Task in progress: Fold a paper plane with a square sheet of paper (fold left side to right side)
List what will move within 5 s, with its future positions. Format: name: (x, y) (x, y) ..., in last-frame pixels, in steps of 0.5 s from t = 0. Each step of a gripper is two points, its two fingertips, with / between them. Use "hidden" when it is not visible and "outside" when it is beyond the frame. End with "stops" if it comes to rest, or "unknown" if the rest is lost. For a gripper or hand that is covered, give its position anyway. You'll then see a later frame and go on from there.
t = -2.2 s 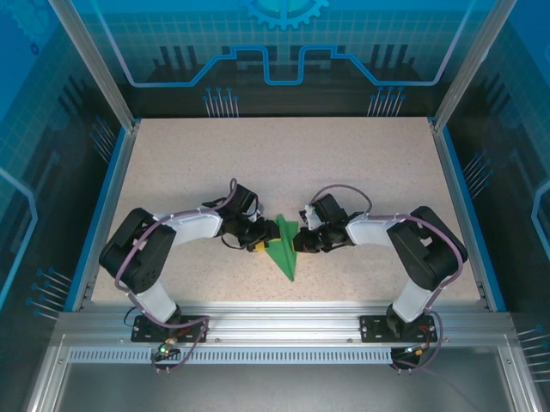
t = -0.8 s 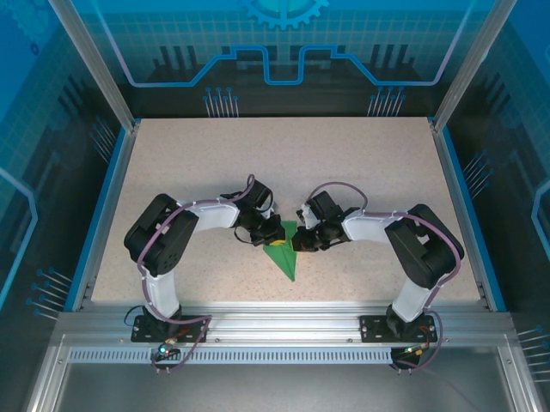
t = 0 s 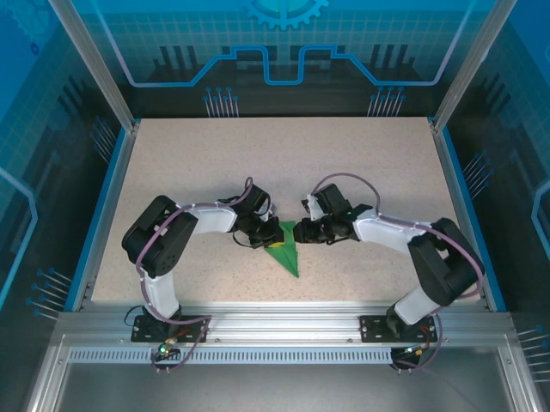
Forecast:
robot's right gripper: (295, 237)/(300, 237) (285, 260)/(288, 260) (285, 270)/(289, 270) (287, 272)/(291, 272) (288, 274)/(291, 274) (289, 277)/(293, 277) (296, 285)/(298, 284) (290, 264)/(290, 264) stops

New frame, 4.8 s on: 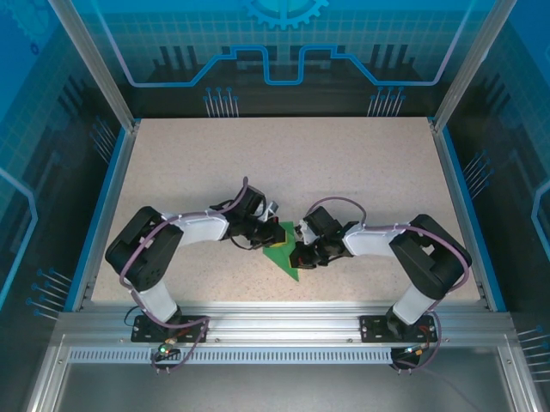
robot's left gripper: (286, 242)/(286, 242) (289, 252)/(289, 252) (288, 253)/(288, 253) (283, 247)/(283, 247) (279, 238)/(279, 238) (271, 224)/(271, 224) (263, 213)/(263, 213) (282, 234)/(282, 234) (283, 241)/(283, 241) stops

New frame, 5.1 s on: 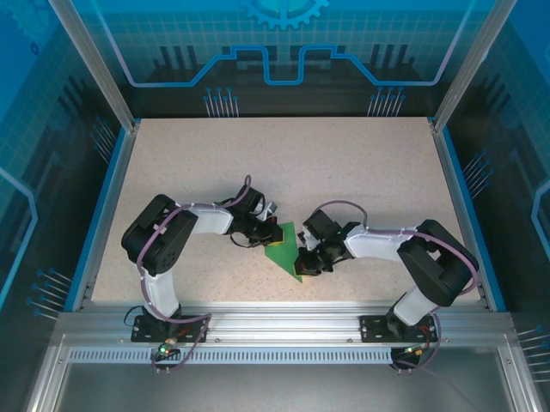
green folded paper: (283, 246) (283, 246) (283, 246) (283, 246) (283, 246) (283, 246) (283, 246) (283, 246) (284, 229) (286, 211) (290, 201)
robot's left gripper: (282, 241)/(282, 241) (282, 241)/(282, 241) (282, 236)/(285, 234) (258, 234)/(269, 229) (252, 246)/(264, 240) (255, 242)/(268, 235) (259, 241)/(272, 234) (274, 235)/(285, 229) (283, 229)/(284, 229) (285, 204)/(285, 204) (286, 175)/(286, 175)
robot's right gripper: (297, 274)/(297, 274) (302, 280)/(302, 280) (308, 273)/(311, 273) (296, 249)/(307, 246) (292, 242)/(298, 241) (294, 241)/(298, 240) (294, 242)/(295, 242) (297, 242)/(297, 242) (299, 240)/(307, 239) (313, 233)/(330, 234) (313, 245)/(321, 250)

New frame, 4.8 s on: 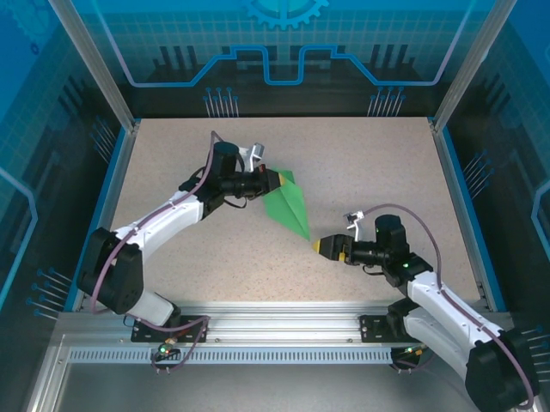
green folded paper: (287, 201) (294, 202) (301, 204) (308, 205) (301, 203) (295, 200) (294, 212) (295, 227) stops
robot's left gripper: (284, 182)/(284, 182) (295, 176)/(296, 176) (304, 180)/(304, 180) (301, 185)/(306, 182) (253, 183)/(269, 181) (206, 191)/(227, 188) (188, 205)/(211, 201) (195, 211)/(219, 203) (225, 214)/(244, 203) (251, 215)/(268, 204) (276, 219)/(286, 212)
robot's right gripper: (314, 245)/(325, 249) (310, 238)/(316, 243) (311, 223)/(313, 225) (316, 229)/(317, 229) (323, 229)/(324, 229) (314, 210)/(314, 210) (305, 230)/(306, 228) (295, 251)/(303, 233) (299, 255)/(319, 237) (301, 256)/(329, 244) (304, 256)/(332, 248)

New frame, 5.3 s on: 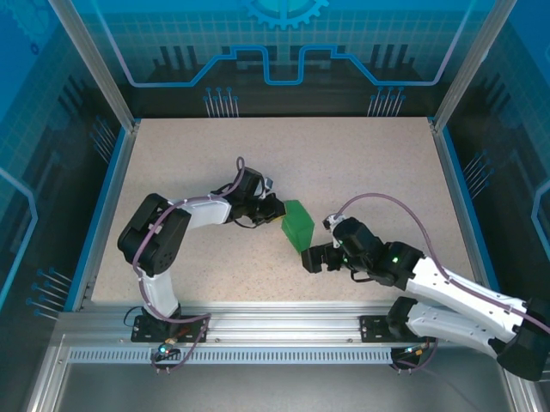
green folded paper: (297, 225) (298, 228) (299, 235) (299, 236) (300, 236) (298, 237) stops
robot's left gripper: (284, 214)/(285, 214) (287, 215)/(287, 215) (288, 222)/(288, 222) (288, 223)/(288, 223) (285, 224)/(289, 224) (279, 228)/(292, 234) (283, 253)/(300, 268) (289, 247)/(308, 262) (285, 248)/(301, 260) (290, 251)/(296, 256) (293, 254)/(294, 255)
robot's right gripper: (306, 255)/(333, 246) (313, 224)/(332, 225) (310, 224)/(320, 224) (310, 223)/(313, 222) (313, 222)/(313, 222) (311, 224)/(311, 224) (310, 221)/(310, 221) (310, 222)/(310, 222) (310, 224)/(310, 224) (310, 224)/(310, 224) (311, 216)/(319, 221)

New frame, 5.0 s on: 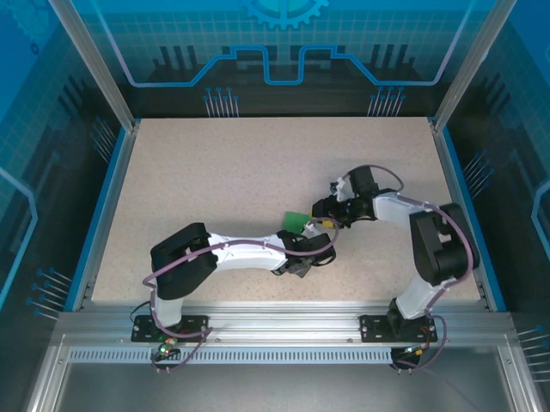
robot's left gripper: (293, 254)/(294, 255) (297, 250)/(299, 251) (299, 252)/(299, 252) (297, 249)/(297, 249) (293, 246)/(293, 246) (289, 246)/(289, 246) (287, 247)/(287, 247) (286, 248)/(289, 247) (279, 237)/(286, 233) (283, 234)/(288, 231) (285, 229)/(285, 229)
robot's right gripper: (310, 216)/(318, 221) (330, 218)/(347, 224) (321, 235)/(335, 238) (309, 236)/(323, 239) (299, 235)/(313, 238) (295, 231)/(307, 235) stops

